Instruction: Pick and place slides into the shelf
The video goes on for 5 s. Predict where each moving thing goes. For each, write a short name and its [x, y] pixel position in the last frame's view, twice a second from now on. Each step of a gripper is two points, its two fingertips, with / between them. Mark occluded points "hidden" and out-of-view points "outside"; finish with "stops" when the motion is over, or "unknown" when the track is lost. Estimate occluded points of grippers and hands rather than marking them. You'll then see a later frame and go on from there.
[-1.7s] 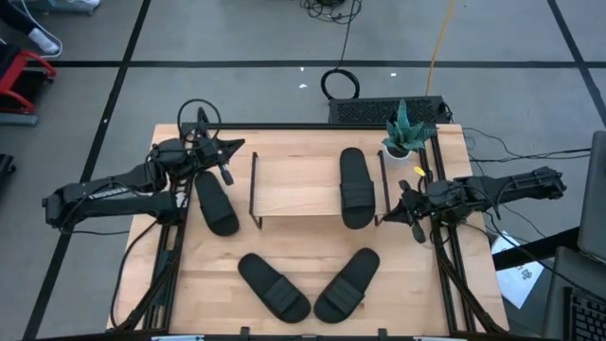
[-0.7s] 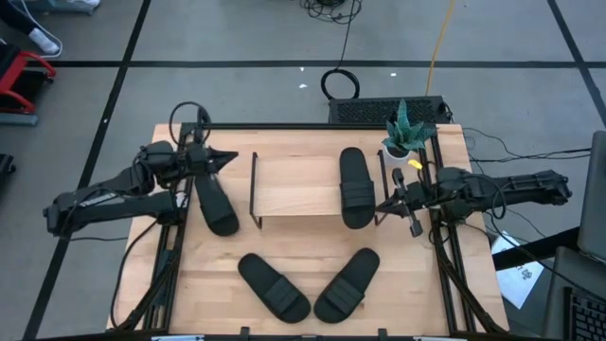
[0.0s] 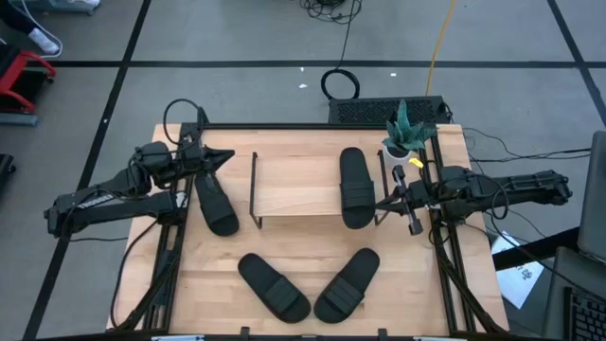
black slide sandal: [216, 203] [216, 203] [216, 203] [216, 203] [216, 203] [216, 203] [216, 203] [216, 203] [220, 208] [208, 192] [203, 163]
robot's left gripper: [235, 151]/[235, 152] [235, 151]/[236, 152] [235, 151]/[235, 152] [234, 150]/[234, 150] [219, 166]/[224, 174] [209, 184]/[217, 197] [209, 193]/[219, 203] [213, 202]/[223, 211] [221, 212]/[225, 219] [219, 203]/[220, 203] [208, 171]/[208, 171]

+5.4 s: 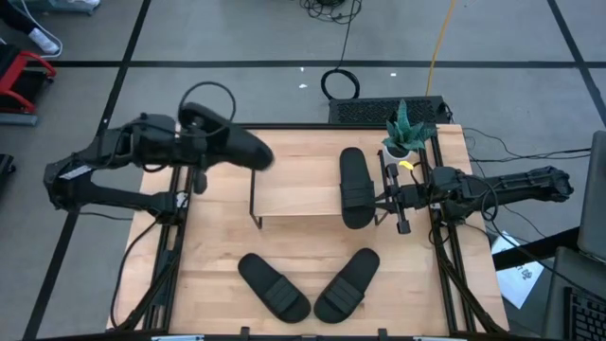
black slide sandal: [229, 140] [270, 163] [285, 184] [290, 189] [291, 185] [289, 182] stops
robot's left gripper: [237, 155]/[237, 155] [279, 174]/[279, 174] [281, 199]/[281, 199] [285, 198]/[285, 198] [287, 194]/[287, 194] [285, 188]/[285, 189] [288, 181]/[284, 190] [287, 172]/[283, 186] [283, 149]/[280, 166] [293, 180]/[292, 181] [283, 203]/[283, 203]

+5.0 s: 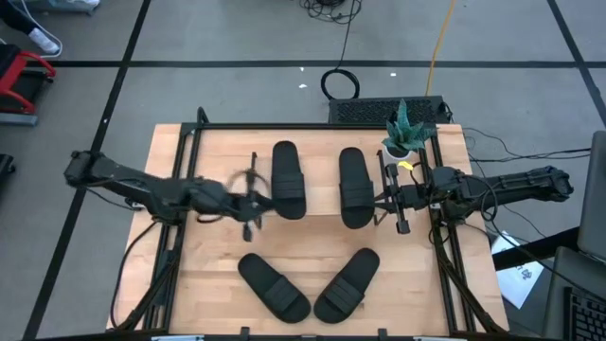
robot's left gripper: [283, 203]/[283, 203] [250, 185]/[250, 185] [240, 181]/[240, 181] [234, 187]/[234, 187] [234, 187]/[234, 187] [235, 185]/[235, 186] [235, 179]/[235, 180] [235, 180]/[235, 180] stops
robot's right gripper: [365, 203]/[365, 203] [365, 202]/[365, 202] [364, 196]/[364, 196] [383, 209]/[383, 209] [395, 227]/[395, 227] [402, 244]/[402, 244] [395, 245]/[395, 245] [380, 238]/[378, 232] [387, 264]/[381, 246] [389, 261]/[389, 243] [381, 253]/[381, 252]

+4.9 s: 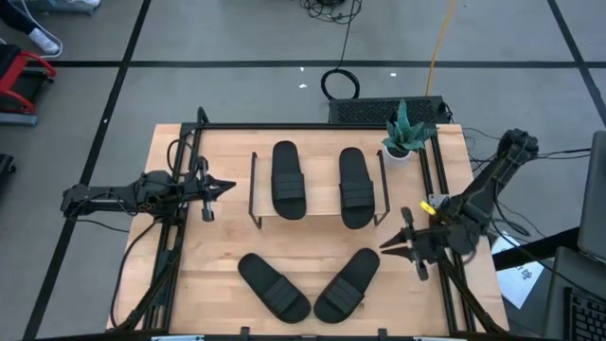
robot's left gripper: [236, 184]/[236, 185] [238, 194]/[238, 194] [241, 201]/[241, 202] [260, 209]/[260, 209] [284, 246]/[284, 246] [303, 275]/[303, 276] [329, 286]/[328, 291] [338, 301]/[332, 317] [343, 287]/[335, 308] [346, 293]/[335, 314] [348, 283]/[337, 301]
robot's right gripper: [382, 252]/[381, 249] [381, 251]/[381, 251] [377, 243]/[377, 243] [377, 234]/[377, 234] [379, 232]/[379, 232] stops

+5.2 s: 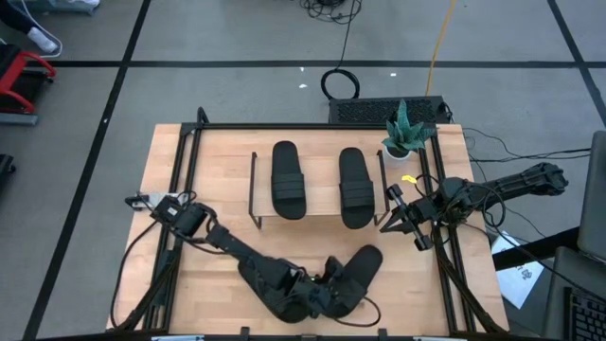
black slide sandal: [350, 281] [347, 278] [344, 275] [333, 271] [336, 251] [344, 243] [348, 243] stops
robot's left gripper: [351, 278]/[340, 296] [346, 279]/[342, 287] [341, 283]/[341, 284] [325, 271]/[325, 271] [332, 243]/[332, 243] [342, 245]/[342, 245] [343, 251]/[343, 264] [345, 274]/[340, 291] [328, 287]/[328, 287] [326, 274]/[326, 274] [329, 275]/[329, 275]

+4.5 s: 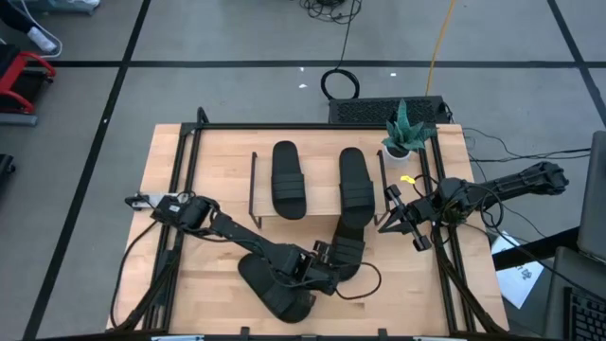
black slide sandal: [348, 246] [349, 245] [350, 244] [351, 243] [352, 242] [353, 237] [355, 223] [356, 212] stops
robot's left gripper: [326, 274]/[326, 274] [329, 275]/[329, 275] [335, 273]/[335, 273] [333, 272]/[333, 272] [335, 276]/[335, 276] [345, 282]/[345, 282] [352, 261]/[352, 261] [354, 245]/[354, 245] [354, 282]/[354, 282] [324, 316]/[324, 316] [309, 299]/[309, 299]

